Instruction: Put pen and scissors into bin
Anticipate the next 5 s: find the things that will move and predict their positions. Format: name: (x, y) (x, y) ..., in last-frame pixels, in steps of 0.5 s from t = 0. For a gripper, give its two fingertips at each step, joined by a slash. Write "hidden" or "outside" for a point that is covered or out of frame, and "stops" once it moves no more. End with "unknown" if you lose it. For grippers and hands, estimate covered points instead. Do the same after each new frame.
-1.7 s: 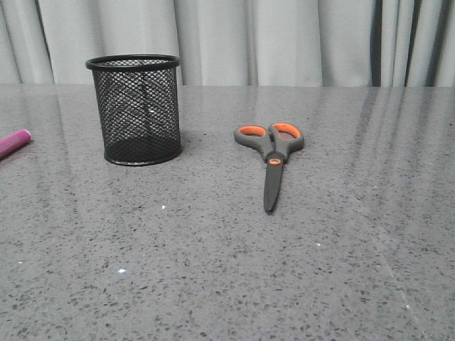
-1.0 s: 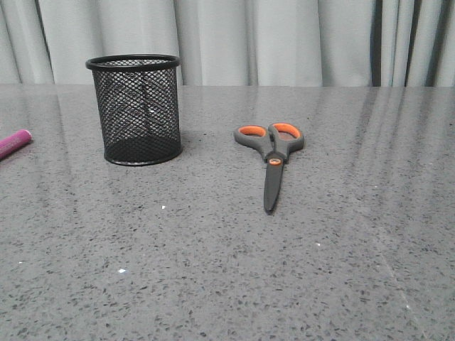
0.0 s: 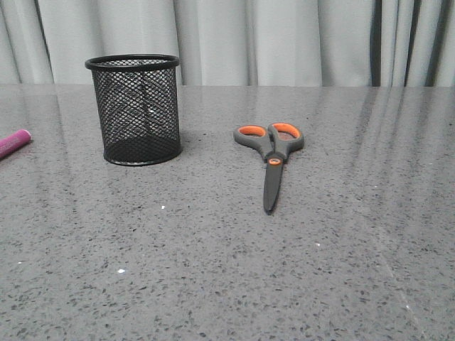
pink pen: (9, 146) (9, 146) (9, 146) (9, 146) (9, 146) (9, 146) (9, 146) (9, 146) (9, 146) (8, 64) (45, 5)
robot's left gripper: outside outside outside outside outside outside outside/(15, 149) outside/(21, 171) outside/(21, 176) outside/(6, 145) outside

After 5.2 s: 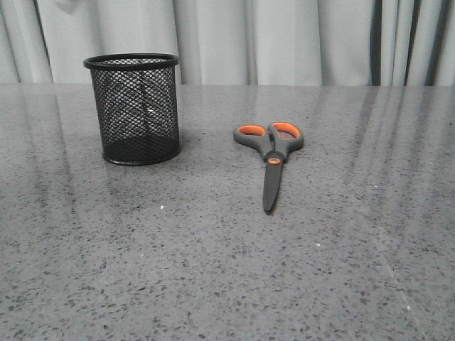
pink pen: (71, 1) (146, 37) (150, 52) (152, 66) (146, 80) (141, 94) stops
robot's left gripper: outside (178, 37)/(185, 38) (180, 47)/(187, 48) (182, 68)/(189, 69) (162, 51)/(189, 53) outside outside outside stops
robot's right gripper: outside outside outside outside outside outside outside outside outside (355, 13)/(399, 31) (273, 112)/(317, 108)

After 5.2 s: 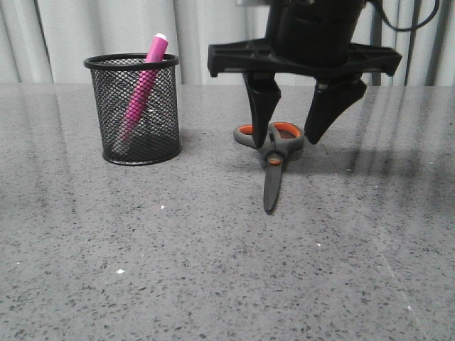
pink pen: (141, 94) (141, 94) (141, 94) (141, 94) (141, 94) (141, 94) (141, 94) (141, 94) (141, 94) (139, 92) (133, 87)
grey and orange scissors: (272, 155) (272, 155) (274, 150) (268, 77) (208, 14) (163, 7) (149, 13) (141, 31) (140, 54) (133, 55) (107, 58)
robot's right gripper: (263, 139)/(306, 135) (253, 155)/(295, 151) (265, 153)/(284, 151) (265, 90)/(283, 89) outside outside outside outside/(140, 1) (122, 32)/(139, 33) (110, 14)/(140, 17) outside

